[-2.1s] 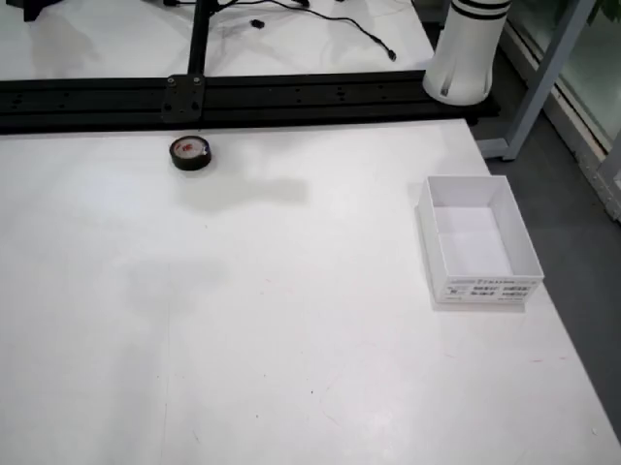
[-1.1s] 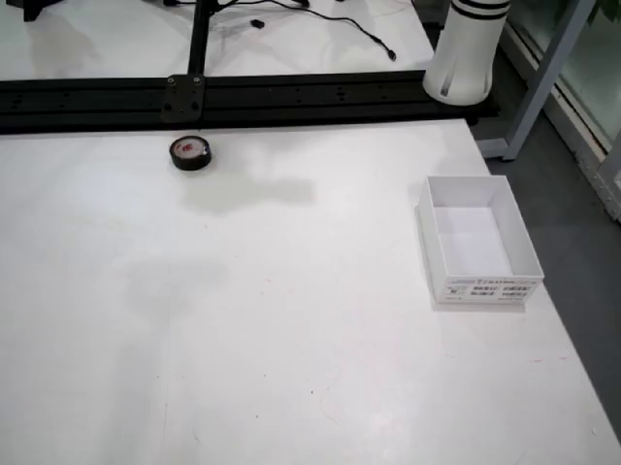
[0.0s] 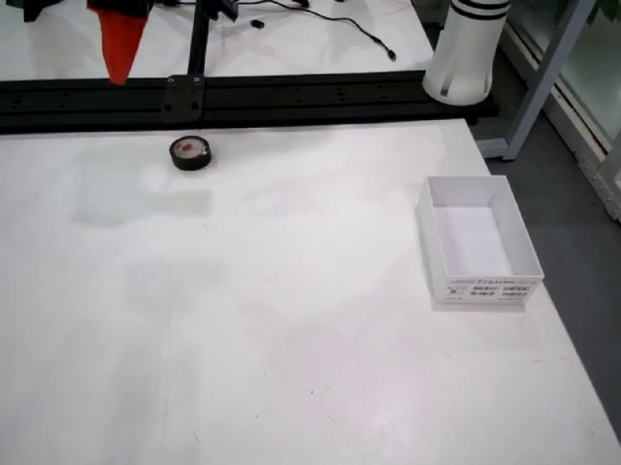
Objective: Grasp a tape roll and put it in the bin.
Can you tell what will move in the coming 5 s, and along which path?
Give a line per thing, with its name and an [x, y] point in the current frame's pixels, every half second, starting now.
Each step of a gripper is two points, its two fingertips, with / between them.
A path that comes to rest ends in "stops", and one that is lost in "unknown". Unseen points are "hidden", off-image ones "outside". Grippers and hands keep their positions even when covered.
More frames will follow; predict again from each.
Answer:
black tape roll: [190, 153] [190, 153] [190, 153] [190, 153] [190, 153] [190, 153] [189, 159] [183, 151] [227, 121] [366, 117] [473, 127]
orange robot gripper: [117, 83]/[122, 71] [144, 120]/[149, 103] [171, 140]/[174, 123] [185, 149]/[187, 131] [192, 157]/[193, 139] [192, 166]/[192, 150] [192, 173]/[192, 167] [184, 162]/[185, 156] [234, 130]/[233, 124] [388, 120]/[378, 114] [502, 130]/[487, 124]

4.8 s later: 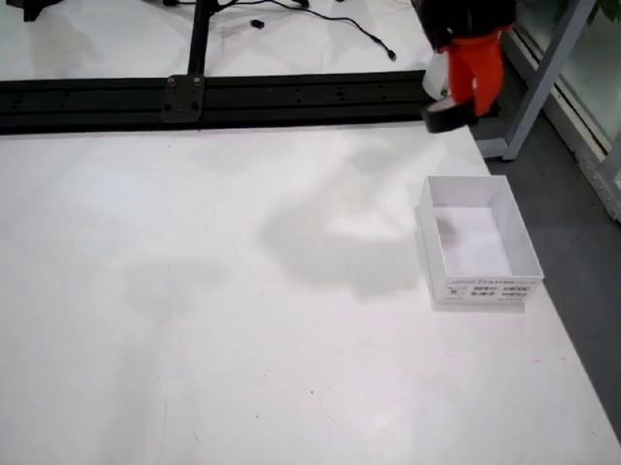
black tape roll: [449, 114] [478, 152] [477, 190] [479, 217] [484, 230] stops
orange robot gripper: [481, 113]/[466, 108] [506, 157]/[491, 151] [502, 197]/[488, 192] [494, 221]/[473, 213] [486, 219]/[462, 209] [474, 191]/[463, 184] [403, 120]/[398, 115] [343, 65]/[340, 60] outside outside outside

